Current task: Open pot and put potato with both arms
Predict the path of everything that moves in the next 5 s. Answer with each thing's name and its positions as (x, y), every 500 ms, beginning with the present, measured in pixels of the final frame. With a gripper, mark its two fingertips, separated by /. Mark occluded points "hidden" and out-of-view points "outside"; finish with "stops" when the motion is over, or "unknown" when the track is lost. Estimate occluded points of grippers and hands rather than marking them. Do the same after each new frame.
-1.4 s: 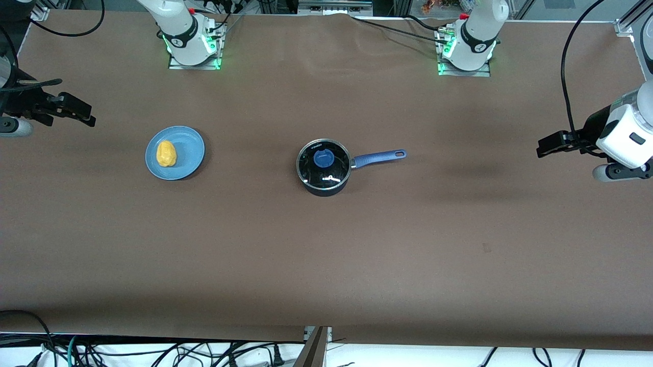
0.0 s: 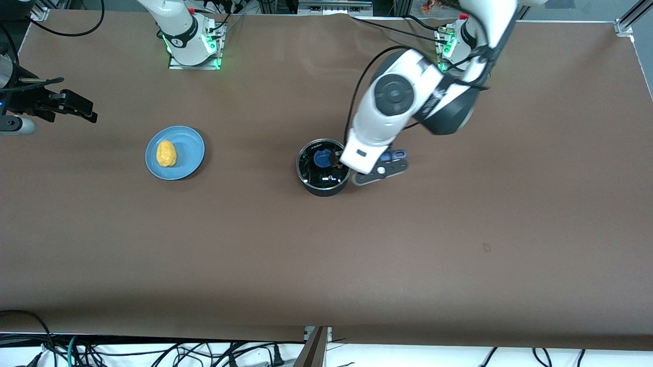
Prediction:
glass lid with blue knob: (323, 163) (323, 163) (323, 163) (323, 163) (326, 163) (344, 171) (412, 199) (487, 213) (499, 217) stops
robot's left gripper: (339, 164)/(369, 155) (318, 163)/(347, 155) (307, 160)/(334, 152) (309, 161)/(335, 154) (313, 161)/(331, 156) (321, 163)/(339, 158) (401, 194)/(420, 192) (483, 209)/(501, 213) (494, 212)/(510, 215) (492, 214)/(514, 217) (512, 193)/(542, 196)
robot's right gripper: (56, 119)/(94, 119) (56, 118)/(95, 118) (56, 118)/(95, 118) (56, 118)/(95, 118) (56, 118)/(95, 118) (57, 117)/(95, 118) (77, 124)/(113, 124) (121, 145)/(153, 142) (148, 153)/(176, 150) (153, 157)/(179, 153) (157, 157)/(174, 155)

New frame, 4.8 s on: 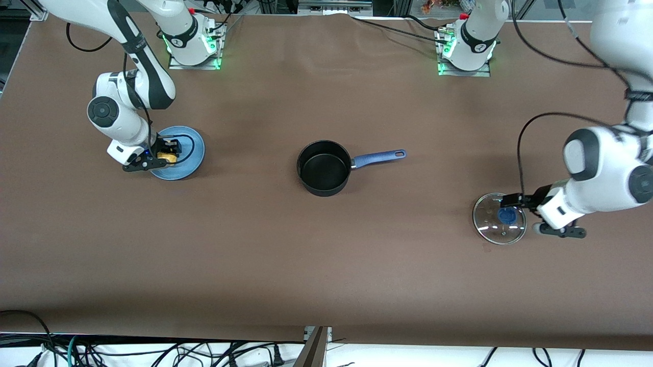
yellow potato: (166, 154) (167, 150) (202, 146) (284, 155) (321, 168) stops
robot's left gripper: (502, 205)/(528, 209) (526, 176)/(560, 178) (544, 153)/(582, 150) stops
robot's right gripper: (157, 157)/(176, 155) (151, 154)/(169, 152) (190, 147)/(210, 144) (285, 159)/(304, 161) (312, 168)/(329, 170) (312, 167)/(330, 168) (312, 168)/(330, 170) (306, 169)/(334, 172) (252, 165)/(285, 170) (150, 162)/(189, 163) (89, 156)/(128, 156)

